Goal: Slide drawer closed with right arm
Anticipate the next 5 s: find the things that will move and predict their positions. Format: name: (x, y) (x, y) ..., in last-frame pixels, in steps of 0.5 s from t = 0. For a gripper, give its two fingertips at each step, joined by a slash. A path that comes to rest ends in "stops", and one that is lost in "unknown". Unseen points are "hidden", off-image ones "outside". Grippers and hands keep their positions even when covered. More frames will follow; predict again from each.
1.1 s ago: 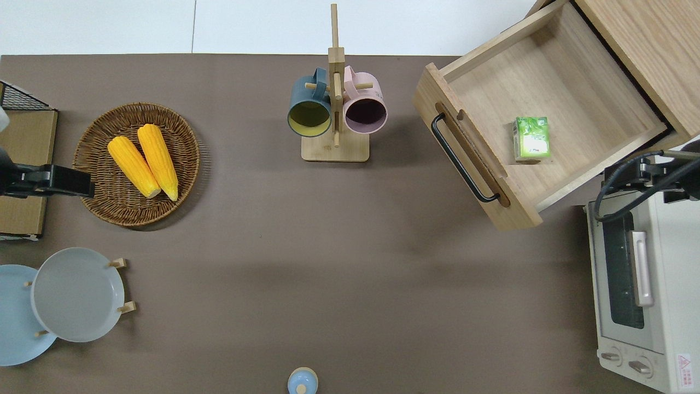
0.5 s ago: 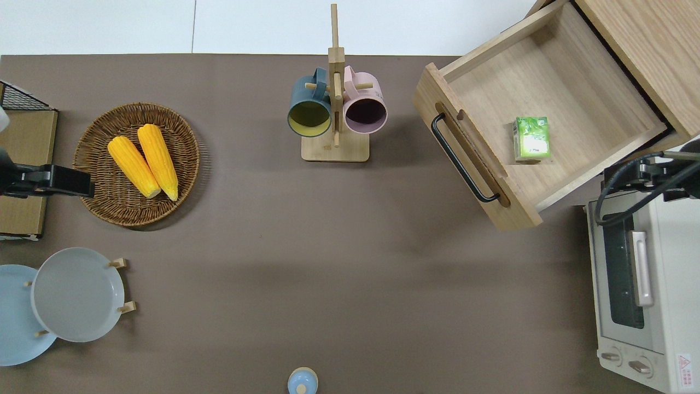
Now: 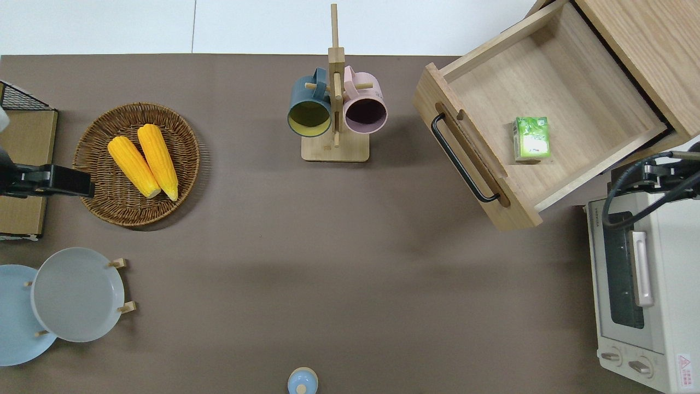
wooden drawer with black handle: (544, 114) (544, 114) (544, 114) (544, 114) (544, 114) (544, 114) (544, 114) (544, 114) (560, 104) (577, 94) (594, 84)
right gripper: (614, 173)/(614, 189) (630, 179)/(629, 197) (654, 188)/(650, 208) (628, 200)/(625, 220) (539, 205)/(541, 228) (444, 186)/(452, 210) (379, 167)/(390, 193) (397, 150)/(405, 176) (421, 137)/(428, 165) (446, 124)/(453, 154) (471, 111)/(477, 143)

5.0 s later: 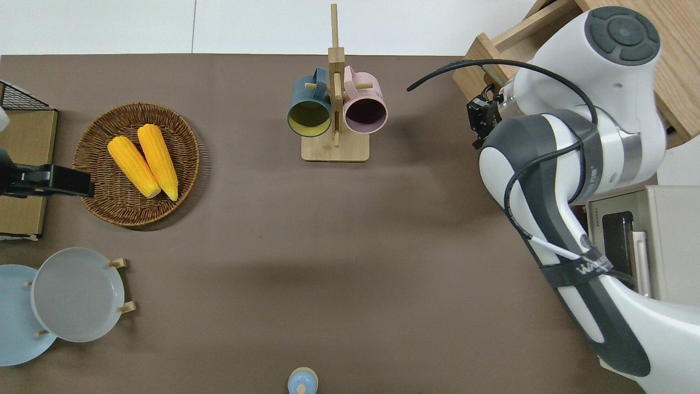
wooden drawer with black handle: (594, 84) (620, 68) (641, 56) (658, 46) (664, 43) stops
right gripper: (471, 111)/(477, 143) (503, 103)/(505, 137) (529, 99)/(529, 132) (564, 95)/(559, 128) (581, 93)/(574, 126) (580, 93)/(573, 126) (559, 98)/(554, 130) (541, 112)/(539, 143) (545, 132)/(546, 160) (551, 152)/(554, 177) (578, 165)/(579, 186)

